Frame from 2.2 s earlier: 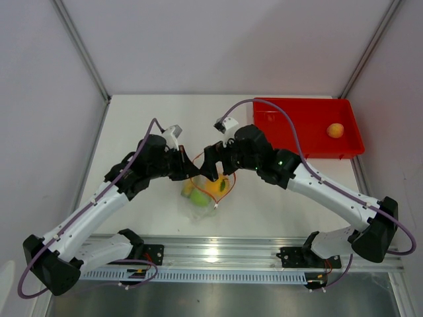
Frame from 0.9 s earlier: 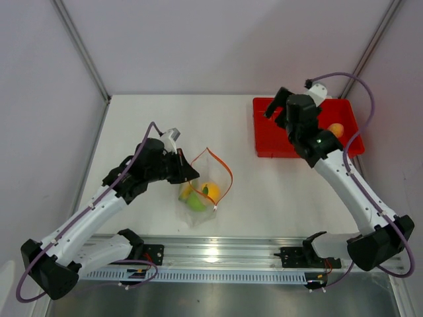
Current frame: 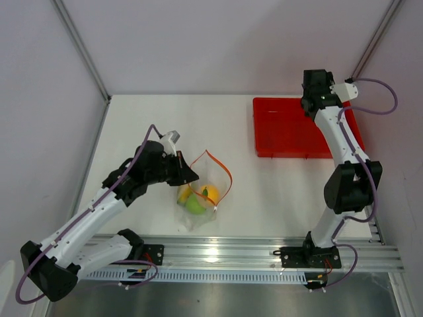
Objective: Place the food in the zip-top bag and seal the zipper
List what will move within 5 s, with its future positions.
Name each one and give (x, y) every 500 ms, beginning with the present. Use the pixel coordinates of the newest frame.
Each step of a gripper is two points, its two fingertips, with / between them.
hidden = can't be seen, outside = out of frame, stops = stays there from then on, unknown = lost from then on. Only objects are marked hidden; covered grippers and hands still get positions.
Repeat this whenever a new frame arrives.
robot's left gripper: (198, 177)/(198, 177) (203, 176)/(203, 176) (205, 178)/(205, 178) (210, 180)/(210, 180) (212, 180)/(212, 180) (214, 178)/(214, 178) (216, 179)/(216, 179) (217, 178)/(217, 178) (218, 178)/(218, 178) (217, 177)/(217, 177) (212, 176)/(212, 176)
robot's right gripper: (315, 89)/(322, 111) (326, 91)/(328, 114) (331, 95)/(330, 117) (331, 111)/(329, 132) (336, 120)/(334, 139) (336, 121)/(334, 140) (340, 122)/(339, 140) (338, 123)/(338, 139) (339, 124)/(339, 136) (334, 122)/(337, 133) (318, 101)/(328, 112)

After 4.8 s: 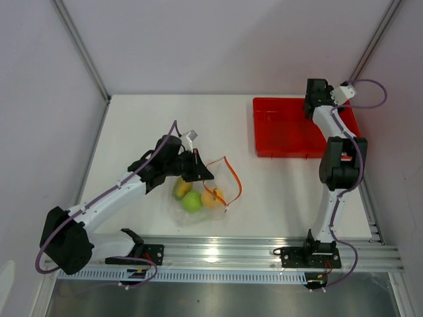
clear zip-top bag with orange zipper: (207, 190) (210, 190) (211, 190) (215, 188) (219, 186) (222, 184) (222, 180) (218, 177) (214, 175) (214, 173) (211, 179)
orange with green leaf: (212, 197) (214, 196) (214, 196) (220, 195) (226, 194) (225, 200) (223, 200) (221, 196) (220, 193) (222, 192) (223, 195)
green apple: (192, 201) (197, 201) (198, 201) (204, 201) (211, 201) (212, 207) (214, 206) (212, 204) (210, 202) (217, 202) (223, 203)
yellow-green mango: (182, 188) (189, 190) (190, 190) (196, 190) (202, 189) (208, 190) (210, 188) (206, 184) (202, 181) (204, 183) (205, 184)
peach: hidden (277, 107) (224, 152) (225, 158) (226, 164) (216, 180) (213, 185) (210, 183) (206, 181) (210, 183) (211, 189)
robot's left gripper: (213, 177)/(213, 177) (210, 175)/(210, 175) (209, 176)/(209, 176) (209, 177)/(209, 177) (213, 175)/(213, 175) (216, 172)/(216, 172) (212, 165)/(212, 165) (207, 163)/(207, 163) (208, 164)/(208, 164) (208, 165)/(208, 165) (184, 162)/(196, 155)
robot's right gripper: (324, 105)/(331, 116) (273, 102)/(286, 108) (219, 154)/(232, 148) (216, 181)/(229, 172) (221, 171)/(235, 162) (216, 167)/(238, 154) (237, 172)/(256, 160) (227, 200)/(242, 186) (225, 194)/(237, 185) (228, 181)/(229, 181) (225, 182)/(225, 182)

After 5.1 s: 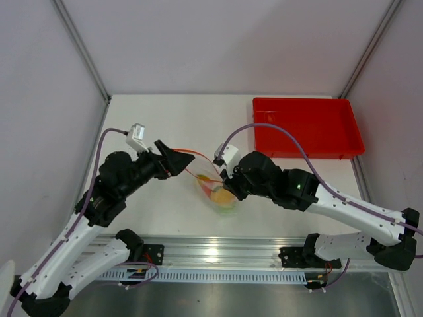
clear zip-top bag with orange zipper: (210, 181) (213, 187) (214, 190) (213, 193) (212, 196) (209, 196) (206, 197) (204, 198) stops
green apple: (225, 203) (229, 209) (231, 214) (232, 215) (232, 213) (232, 210) (232, 207) (230, 207) stops
yellow-green mango: (206, 184) (202, 195) (203, 199) (204, 201) (203, 202) (201, 202) (199, 202) (197, 203) (195, 205) stops
peach: (211, 190) (211, 197) (212, 201) (212, 203) (212, 203) (211, 204) (209, 205) (208, 206) stops
robot's left gripper: (179, 158)/(193, 155) (200, 153)/(208, 174) (217, 157)/(219, 180) (225, 167)/(222, 188) (226, 176)/(225, 188) (225, 180)/(225, 183) (224, 184)/(224, 184) (224, 185)/(224, 185) (223, 188)/(223, 188) (221, 174)/(222, 193) (228, 175)/(233, 199)
robot's right gripper: (224, 185)/(225, 184) (227, 182)/(228, 181) (227, 184)/(227, 184) (226, 186)/(227, 185) (226, 186)/(226, 186) (226, 186)/(226, 186) (226, 185)/(231, 177) (235, 193)/(238, 185) (233, 188)/(233, 187) stops

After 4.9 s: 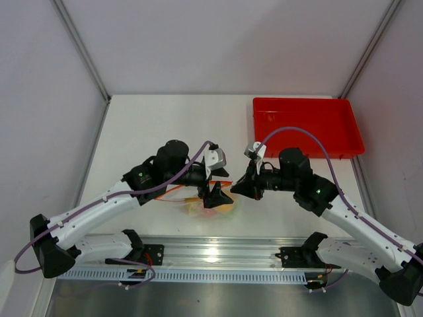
robot's left gripper: (229, 176)/(233, 200) (229, 183)/(231, 191) (229, 188)/(229, 188) (228, 188)/(228, 188) (226, 181)/(230, 195) (229, 176)/(232, 187) (235, 182)/(235, 189) (236, 182)/(236, 191) (236, 185)/(236, 188) (236, 185)/(236, 185) (234, 185)/(234, 185)

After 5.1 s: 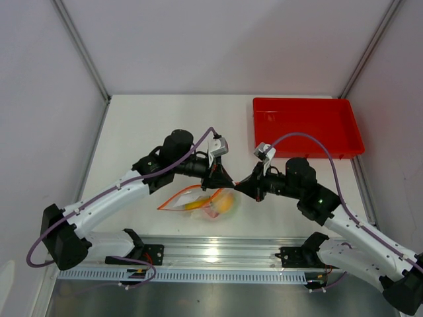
robot's right gripper: (235, 186)/(235, 186) (230, 195)/(232, 191) (228, 191)/(228, 191) (229, 188)/(229, 188) (229, 186)/(229, 186) (230, 183)/(230, 183) (229, 192)/(237, 181) (233, 195)/(244, 180) (229, 194)/(230, 192) (227, 195)/(227, 195) (228, 191)/(228, 191)

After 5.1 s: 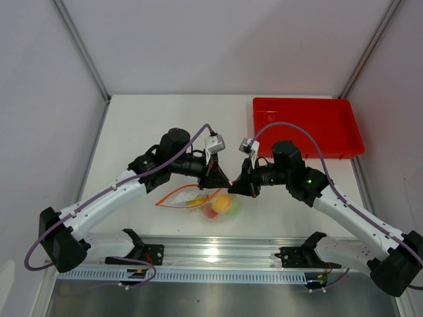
yellow-green mango: (198, 203) (199, 202) (200, 203) (205, 205) (204, 205) (202, 204) (201, 204) (201, 204) (199, 204) (196, 207) (193, 212)
robot's left gripper: (231, 185)/(231, 185) (230, 183)/(230, 183) (227, 182)/(227, 183) (225, 184)/(225, 184) (224, 186)/(224, 186) (224, 186)/(224, 186) (223, 186)/(223, 186) (223, 185)/(223, 185) (221, 183)/(221, 184) (217, 185)/(217, 185) (215, 188)/(215, 188)
robot's right gripper: (228, 190)/(228, 190) (228, 188)/(228, 188) (230, 186)/(230, 186) (231, 185)/(232, 184) (224, 190)/(226, 184) (225, 190)/(226, 187) (225, 188)/(225, 187) (224, 187)/(224, 187) (228, 183)/(228, 183) (231, 183)/(231, 183) (222, 190)/(227, 179)

